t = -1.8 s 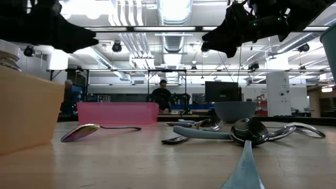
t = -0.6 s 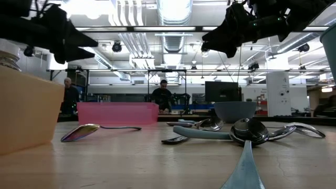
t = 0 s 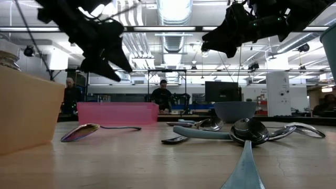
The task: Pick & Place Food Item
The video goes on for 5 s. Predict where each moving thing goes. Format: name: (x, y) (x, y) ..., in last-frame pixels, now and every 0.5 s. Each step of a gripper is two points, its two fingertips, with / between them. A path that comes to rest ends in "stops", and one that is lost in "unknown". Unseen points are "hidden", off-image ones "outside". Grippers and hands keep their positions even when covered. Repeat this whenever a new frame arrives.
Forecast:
iridescent metal spoon: (97, 131) (97, 131) (97, 131) (97, 131) (97, 131) (97, 130) (97, 129) (107, 100) (117, 71) (121, 69) (115, 86)
robot's left gripper: (121, 79)/(131, 71) (110, 99)/(128, 94) (112, 119)/(134, 116) (105, 132)/(125, 131) (106, 133)/(119, 134) (116, 134)/(117, 134) (117, 131)/(118, 131) (123, 103)/(123, 103) (131, 56)/(132, 56) (127, 65)/(127, 65) (123, 82)/(124, 82)

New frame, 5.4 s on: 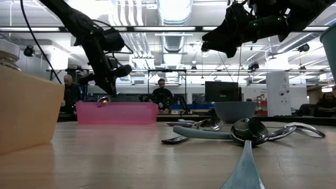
iridescent metal spoon: (107, 100) (100, 109) (99, 120) stops
robot's left gripper: (115, 95)/(115, 95) (109, 103)/(110, 103) (106, 104)/(113, 102) (121, 86)/(127, 84) (149, 59)/(152, 56) (162, 51)/(164, 46) (176, 70)/(184, 66) (195, 99)/(204, 95) (204, 105)/(211, 97) (202, 110)/(212, 98) (205, 129)/(216, 117)

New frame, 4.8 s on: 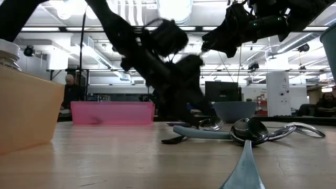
silver spoon: (195, 130) (195, 130) (192, 131) (189, 130) (183, 125) (173, 112) (161, 92) (144, 71) (128, 64) (117, 72) (107, 90)
robot's left gripper: (201, 124)/(212, 113) (206, 128)/(216, 117) (208, 128)/(211, 124) (210, 125)/(210, 125) (211, 117)/(211, 117) (204, 102)/(204, 102) (187, 83)/(187, 83) (161, 57)/(161, 57) (142, 46)/(142, 46) (134, 56)/(134, 56) (126, 79)/(126, 79)

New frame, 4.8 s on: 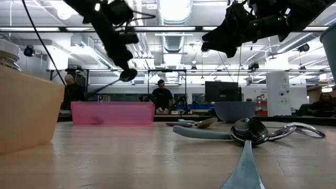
iridescent metal spoon: (99, 120) (93, 121) stops
silver spoon: (112, 83) (101, 99) hidden hidden hidden hidden hidden hidden hidden hidden hidden
robot's left gripper: (129, 69)/(129, 69) (119, 90)/(119, 90) (119, 90)/(120, 91) (126, 80)/(129, 80) (137, 67)/(139, 64) (141, 46)/(145, 38) (144, 42)/(154, 20) (191, 58)/(215, 25) (238, 101)/(288, 63) (234, 123)/(286, 92) (232, 147)/(285, 125)

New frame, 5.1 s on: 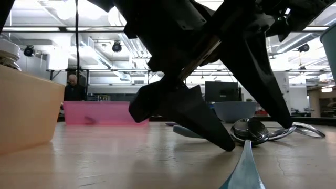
teal-handled spoon: (247, 153) (254, 153) (260, 154) (267, 154) (260, 157) (235, 149) (213, 107) (187, 60) (161, 49) (147, 59) (137, 64)
robot's left gripper: (232, 149)/(285, 127) (250, 145)/(309, 116) (256, 160)/(321, 134) (264, 158)/(291, 148) (275, 156)/(277, 155) (265, 153)/(266, 152) (253, 100)/(253, 100) (204, 51)/(204, 50) (165, 48)/(165, 48) (155, 56)/(155, 56) (150, 60)/(150, 60)

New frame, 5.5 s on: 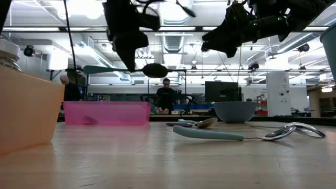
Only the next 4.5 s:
teal-handled spoon: (128, 70) (118, 84) (109, 98) (109, 107) (109, 116) (109, 120) stops
robot's left gripper: (133, 70)/(133, 70) (122, 80)/(122, 80) (113, 96)/(113, 96) (113, 107)/(113, 107) (113, 108)/(114, 109) (125, 88)/(127, 89) (121, 51)/(122, 49) (106, 43)/(105, 38) (99, 45)/(95, 39) (98, 56)/(95, 52)

